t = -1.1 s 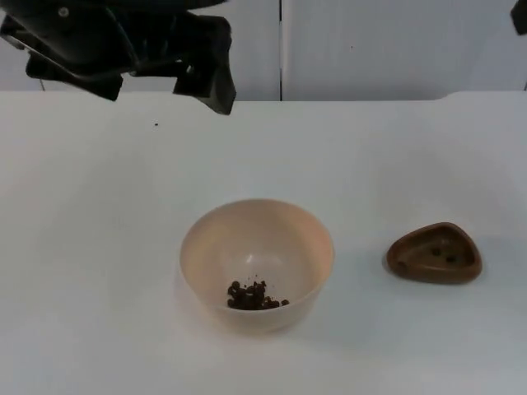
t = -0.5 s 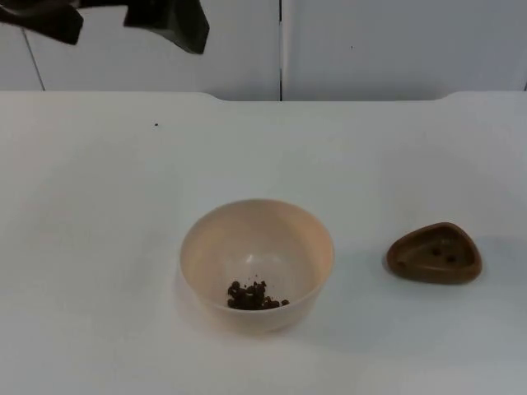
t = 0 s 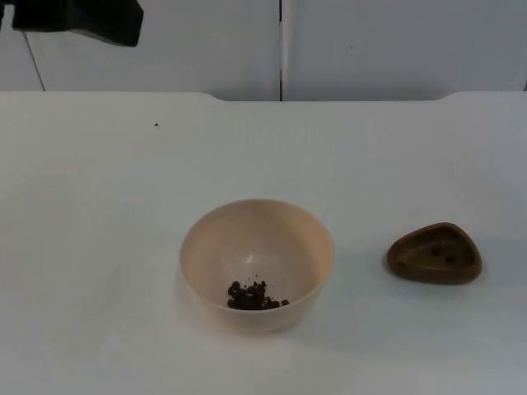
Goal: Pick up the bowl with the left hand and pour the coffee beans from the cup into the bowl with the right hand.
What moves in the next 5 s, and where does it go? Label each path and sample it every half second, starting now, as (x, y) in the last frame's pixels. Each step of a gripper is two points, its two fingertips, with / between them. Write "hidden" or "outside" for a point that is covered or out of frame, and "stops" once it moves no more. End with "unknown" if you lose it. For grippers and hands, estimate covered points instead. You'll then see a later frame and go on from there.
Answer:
robot's left gripper: (2, 18)/(110, 22) outside outside outside outside outside outside outside outside stops

